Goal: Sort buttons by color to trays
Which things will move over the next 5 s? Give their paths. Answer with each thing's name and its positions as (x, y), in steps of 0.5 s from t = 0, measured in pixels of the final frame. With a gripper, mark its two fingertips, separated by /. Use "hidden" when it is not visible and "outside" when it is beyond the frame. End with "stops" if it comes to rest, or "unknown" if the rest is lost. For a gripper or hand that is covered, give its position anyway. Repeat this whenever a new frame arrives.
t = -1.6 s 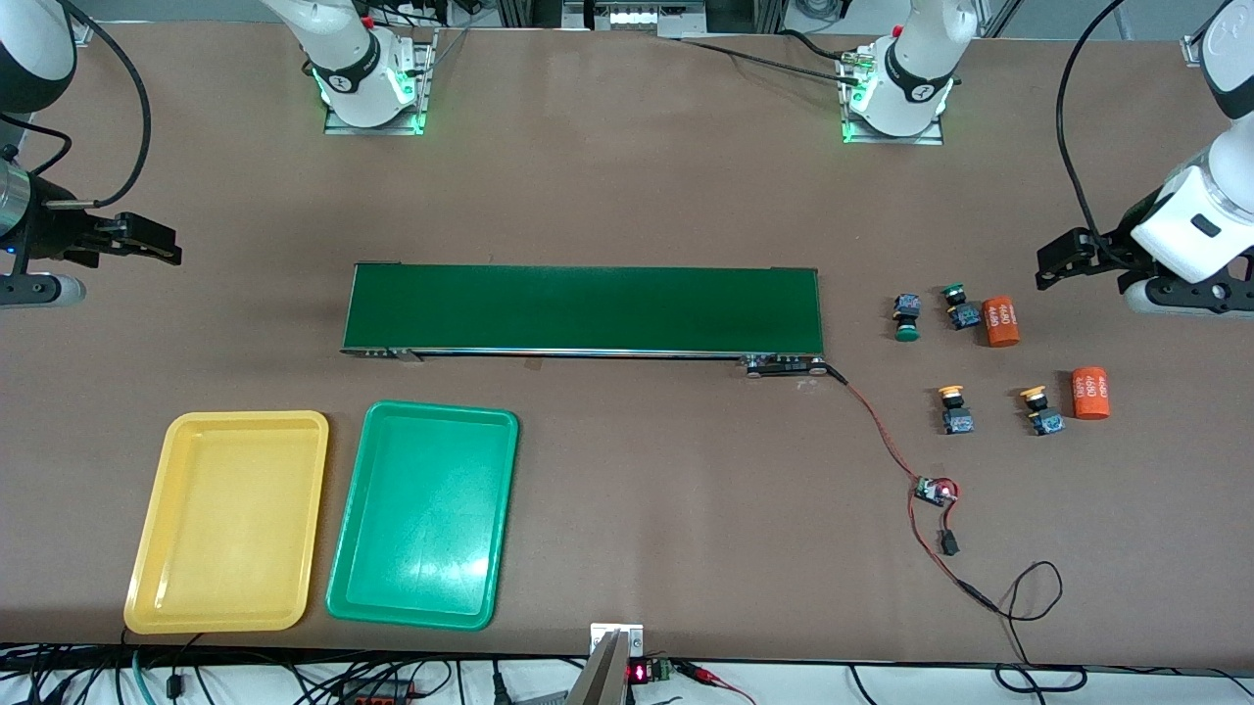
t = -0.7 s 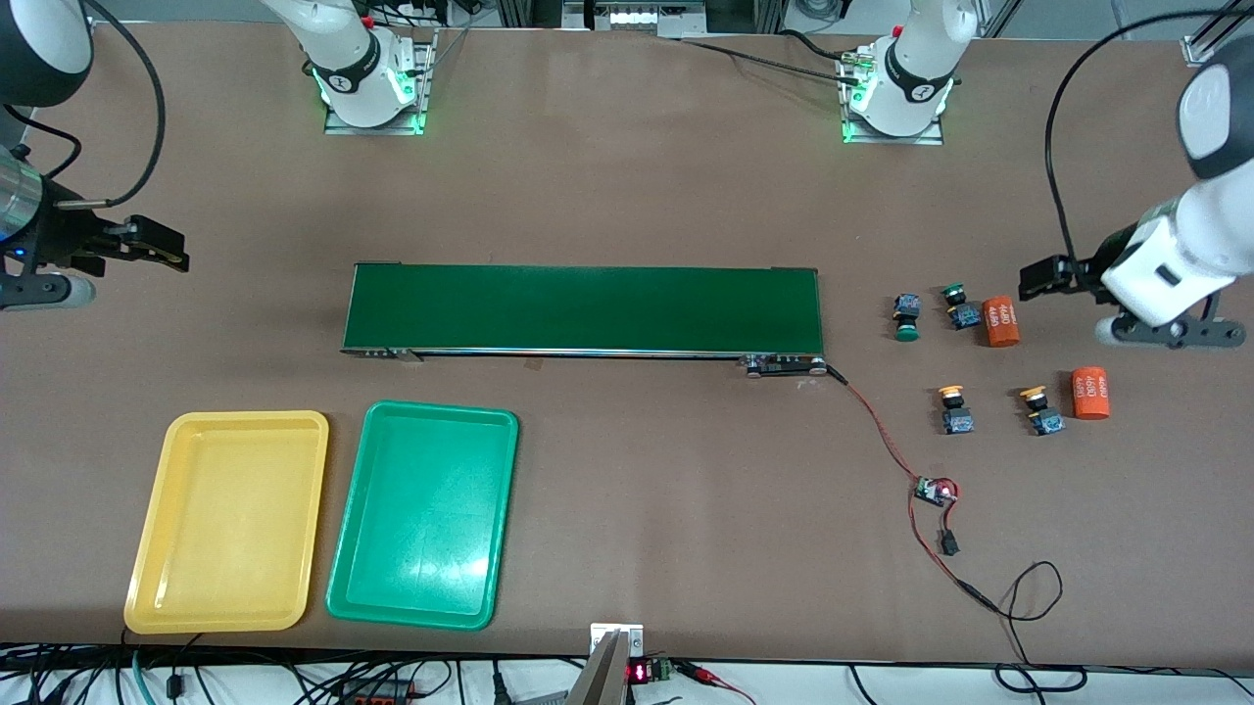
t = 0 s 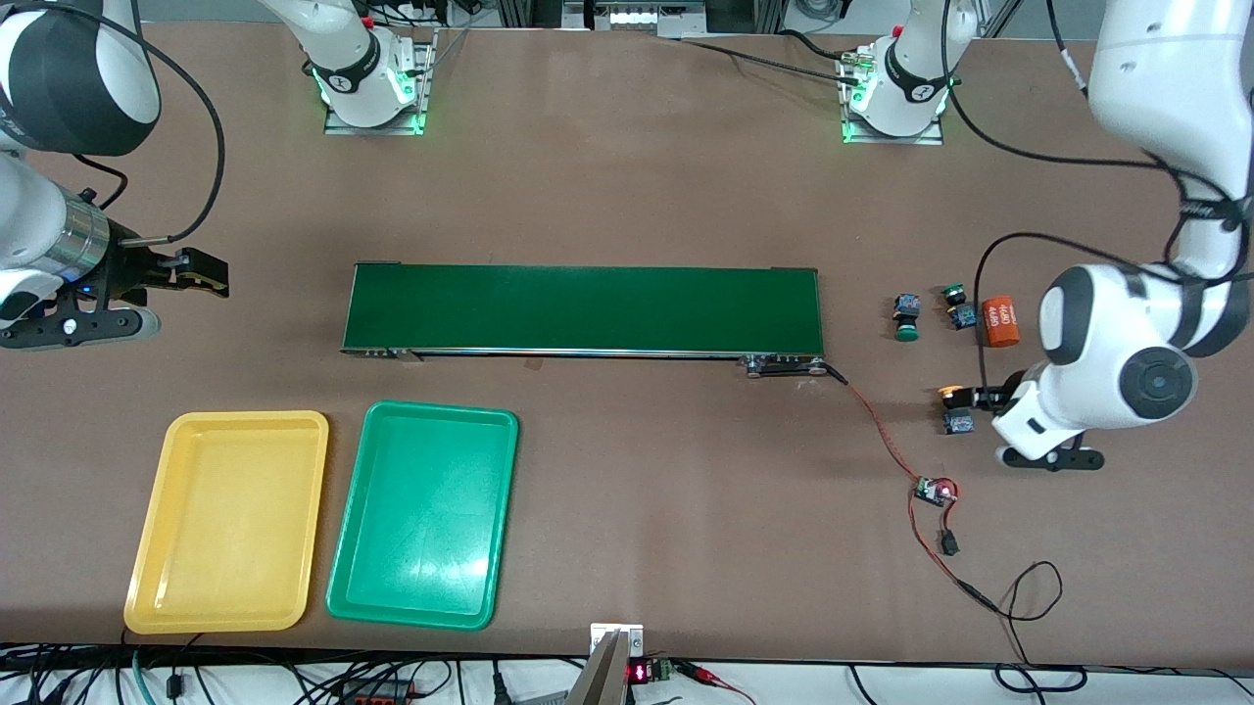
yellow push button: (954, 409) (952, 407) (914, 381) (829, 323) hidden (732, 307) (721, 307) (711, 307) (700, 307) (689, 307) (679, 307)
yellow push button: hidden hidden hidden (1040, 409) (1040, 409) (1040, 409) hidden (1040, 409) (1038, 411) (1031, 407) (958, 376)
robot's left gripper: (960, 403)/(1017, 404) (934, 419)/(978, 420) (923, 404)/(947, 405) (811, 333)/(836, 336) (733, 317)/(759, 320) (757, 335)/(813, 336) (920, 400)/(979, 389) (1014, 445)/(1067, 431) (1024, 434)/(1071, 424) (1021, 415)/(1043, 410) (952, 377)/(976, 378)
robot's right gripper: (148, 299)/(223, 291) (146, 299)/(221, 291) (146, 299)/(221, 291) (147, 299)/(222, 291) (147, 299)/(222, 292) (164, 300)/(237, 295) (307, 304)/(376, 303) (373, 307)/(435, 306) (366, 300)/(427, 301) (388, 266)/(447, 268) (452, 255)/(507, 258)

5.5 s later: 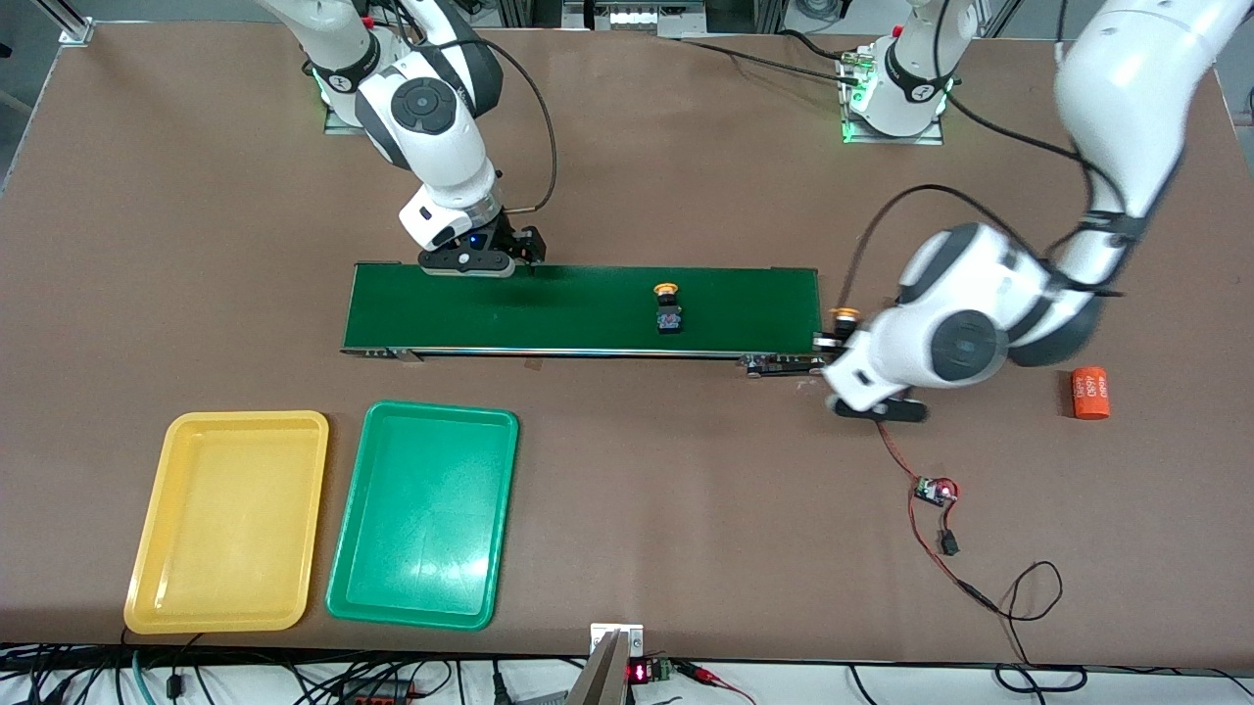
yellow push button: (668, 307) (657, 307) (646, 307) (635, 307) (623, 307) (613, 307) (602, 307) (596, 307) hidden hidden hidden
yellow push button: (843, 331) (783, 310) (772, 307) (762, 307) (750, 307) (738, 307) (727, 307) (716, 307) (704, 307) (694, 307) (682, 307)
orange cylinder: (1089, 392) (1089, 392) (1089, 392) (1089, 392) (1089, 392) (1089, 392) (1077, 390) (1040, 380) (990, 364) (817, 341) (777, 325)
robot's left gripper: (827, 344)/(851, 345) (768, 320)/(791, 322) (767, 328)/(814, 326) (933, 383)/(995, 380) (1051, 416)/(1114, 416) (1071, 396)/(1127, 400) (1064, 394)/(1095, 397) (1034, 380)/(1063, 389) (951, 349)/(973, 371) (839, 323)/(848, 352) (782, 306)/(785, 334)
robot's right gripper: (476, 269)/(529, 271) (481, 277)/(534, 279) (480, 277)/(533, 280) (482, 277)/(535, 279) (530, 282)/(584, 280) (553, 295)/(606, 292) (560, 308)/(612, 304) (562, 310)/(609, 306) (556, 321)/(579, 321) (495, 362)/(520, 363) (333, 417)/(360, 418)

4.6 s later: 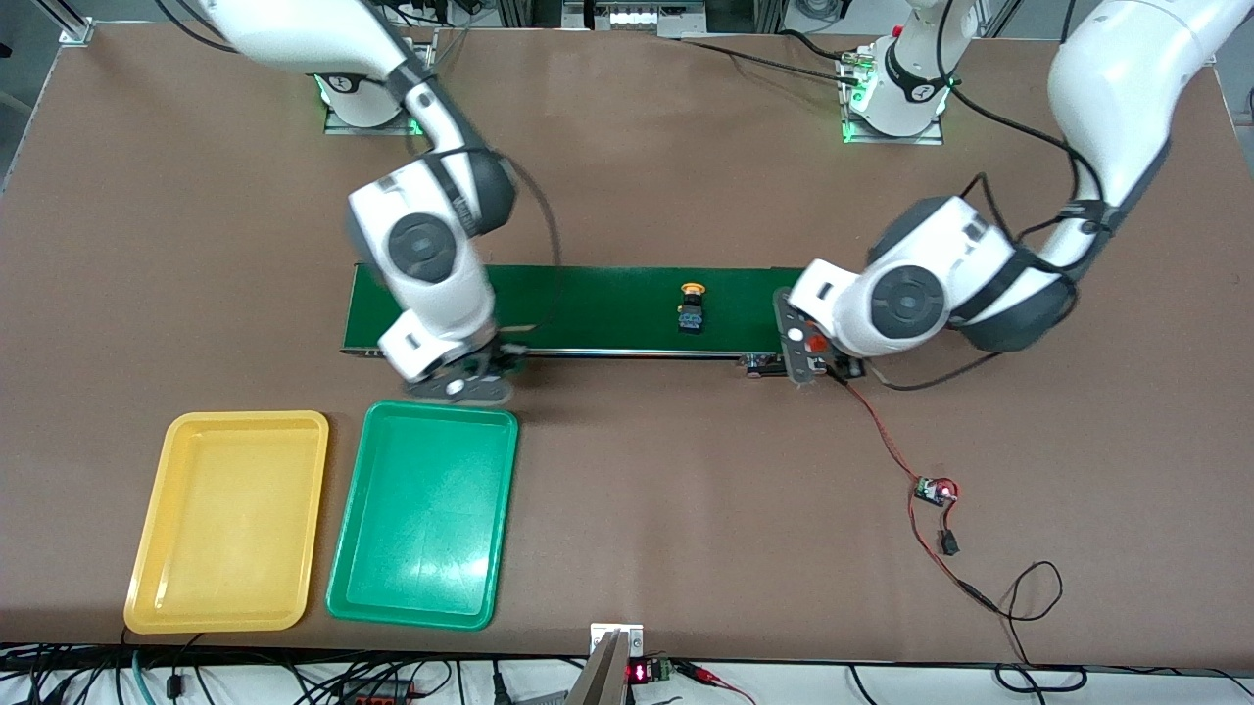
yellow push button: (692, 307) (680, 307) (668, 307) (656, 307) (644, 305) (632, 305) (620, 305) (609, 305) (596, 305) (584, 305) (573, 305)
orange cylinder: (817, 341) (767, 322) (760, 318) (753, 315) (744, 313) (732, 313) (719, 312) (706, 310) (692, 303) (680, 298) (669, 298)
robot's left gripper: (825, 317)/(831, 347) (777, 305)/(780, 333) (778, 298)/(786, 348) (881, 336)/(909, 390) (960, 363)/(1020, 386) (995, 370)/(1055, 375) (1018, 362)/(1075, 360) (1008, 362)/(1061, 355) (999, 321)/(1050, 317) (984, 313)/(1024, 311) (1006, 324)/(1032, 323)
robot's right gripper: (467, 375)/(493, 377) (302, 423)/(329, 424) (239, 464)/(265, 463) (223, 484)/(249, 483) (200, 489)/(257, 486) (274, 409)/(335, 410) (378, 339)/(437, 341) (460, 287)/(516, 290) (499, 269)/(553, 275) (513, 282)/(565, 291) (528, 286)/(580, 295)

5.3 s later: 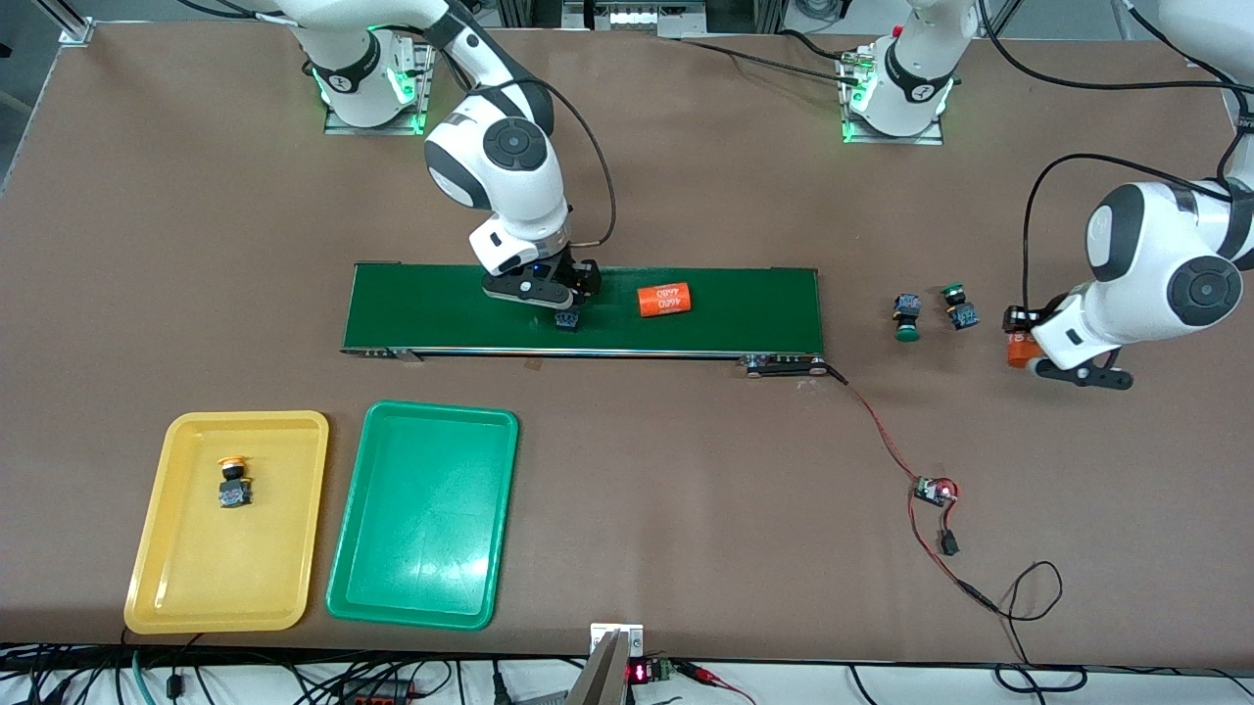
yellow push button: (568, 305) (559, 305) hidden hidden hidden hidden hidden (276, 486) stops
orange cylinder: (664, 298) (653, 300) (641, 300) (630, 299) (620, 298) (609, 298) (596, 298) (584, 298) (572, 298) (559, 298) (548, 298)
orange cylinder: (1023, 341) (910, 341) (812, 314) (783, 310) (758, 306) (742, 295) (729, 294) (719, 303) (707, 302) (694, 300) (683, 300)
robot's left gripper: (1010, 327)/(1038, 332) (913, 323)/(935, 343) (826, 299)/(836, 326) (786, 300)/(795, 335) (811, 306)/(835, 357) (859, 328)/(910, 355) (896, 314)/(951, 319) (876, 306)/(926, 310) (885, 311)/(909, 314) (894, 321)/(918, 325) (782, 305)/(805, 308)
robot's right gripper: (529, 290)/(581, 299) (523, 304)/(571, 313) (529, 318)/(551, 322) (484, 354)/(508, 359) (324, 413)/(351, 412) (241, 464)/(269, 460) (250, 488)/(276, 483) (234, 492)/(288, 482) (212, 462)/(276, 456) (247, 363)/(313, 364) (254, 291)/(323, 292)

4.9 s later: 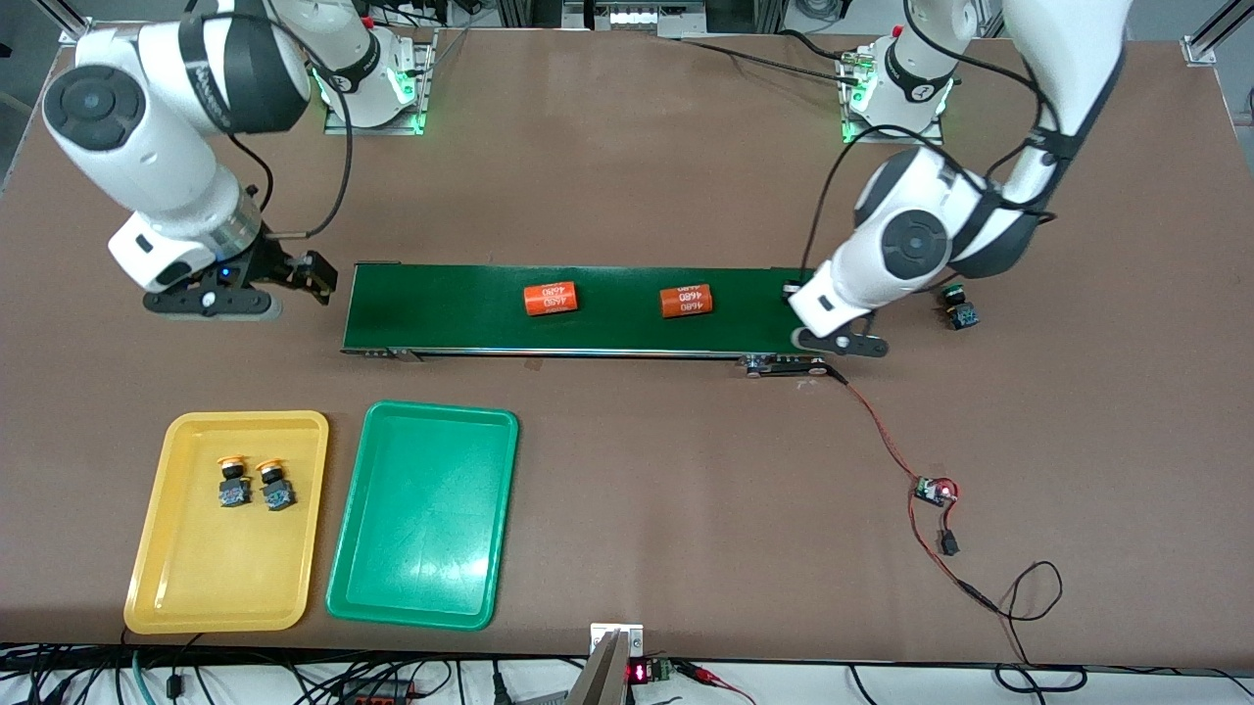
orange cylinder: (551, 298) (537, 298) (526, 298) (512, 298) (501, 298) (487, 298) (475, 297) (463, 296) (451, 296) (441, 296) (431, 296)
orange cylinder: (686, 300) (672, 300) (661, 300) (647, 300) (636, 300) (623, 300) (610, 300) (598, 300) (587, 300) (577, 300) (566, 300)
green push button: hidden hidden (764, 307) (751, 307) (740, 307) (726, 307) (715, 307) (704, 307) (692, 307) (681, 307) (670, 307)
green push button: (960, 305) (960, 305) (960, 305) (960, 305) (960, 305) (960, 311) (913, 306) (860, 301) (811, 296) (796, 298) (790, 298)
robot's left gripper: (798, 306)/(822, 309) (762, 299)/(795, 305) (818, 329)/(874, 329) (938, 329)/(989, 312) (932, 316)/(976, 305) (944, 317)/(964, 312) (916, 312)/(941, 311) (833, 304)/(856, 306) (800, 299)/(822, 302) (788, 300)/(810, 304) (778, 304)/(829, 314)
robot's right gripper: (253, 300)/(322, 301) (255, 284)/(324, 285) (260, 283)/(328, 285) (368, 276)/(432, 280) (469, 280)/(527, 286) (510, 283)/(566, 291) (509, 288)/(565, 297) (505, 291)/(561, 300) (507, 291)/(562, 300) (507, 293)/(562, 303) (540, 284)/(593, 296)

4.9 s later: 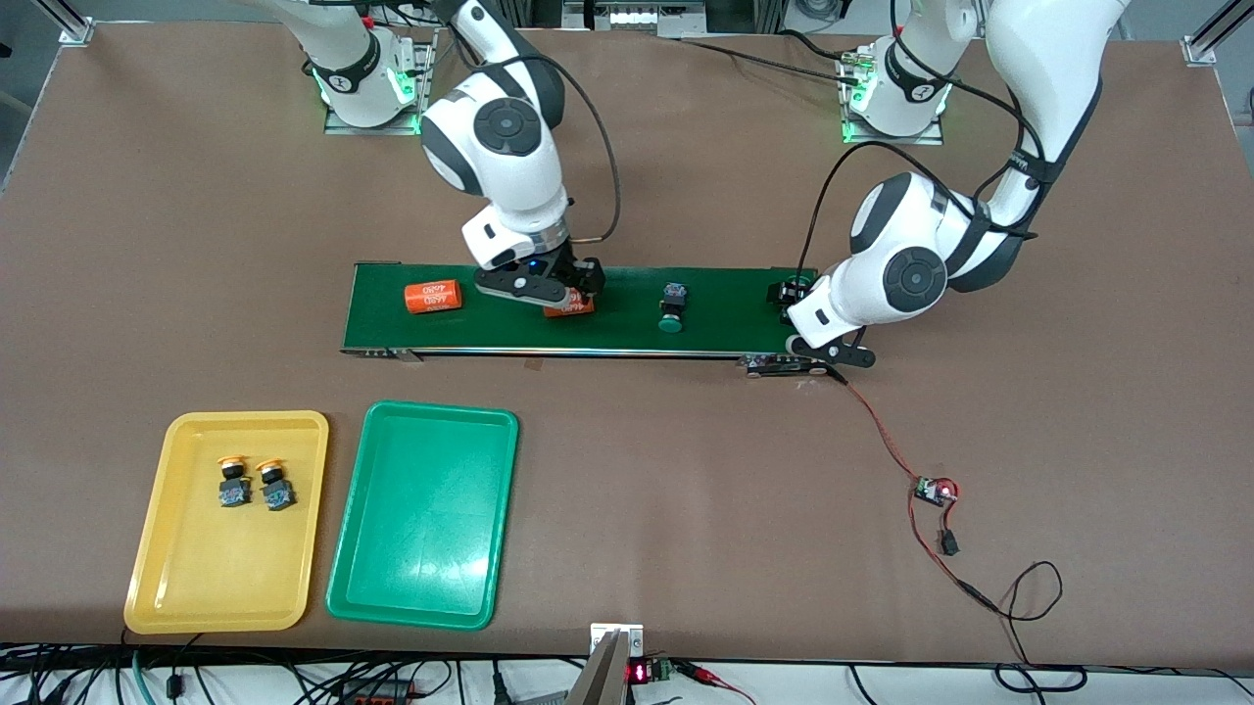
orange cylinder: (433, 296) (422, 296) (410, 296) (398, 295) (388, 295) (377, 294) (365, 294) (352, 294) (339, 295) (306, 341) hidden
orange cylinder: (568, 300) (557, 300) (545, 300) (533, 300) (522, 300) (510, 300) (499, 300) (488, 300) (476, 300) (467, 300) (457, 300)
green push button: (672, 307) (661, 307) (649, 307) (637, 307) (625, 307) (614, 307) hidden hidden hidden hidden hidden
green push button: (792, 298) (784, 300) (772, 300) (760, 300) (749, 300) (737, 300) (726, 300) (715, 300) (704, 300) (695, 300) (684, 300)
robot's left gripper: (778, 301)/(824, 310) (840, 312)/(900, 322) (976, 272)/(1049, 284) (1020, 262)/(1099, 272) (1015, 261)/(1094, 272) (1016, 260)/(1096, 271) stops
robot's right gripper: (531, 288)/(584, 300) (569, 289)/(622, 298) (588, 288)/(641, 295) (586, 288)/(638, 295) (587, 289)/(638, 296) (588, 296)/(641, 304) (584, 298)/(636, 306) (567, 315)/(613, 324) (575, 323)/(593, 326) (532, 334)/(552, 338) (354, 404)/(377, 406)

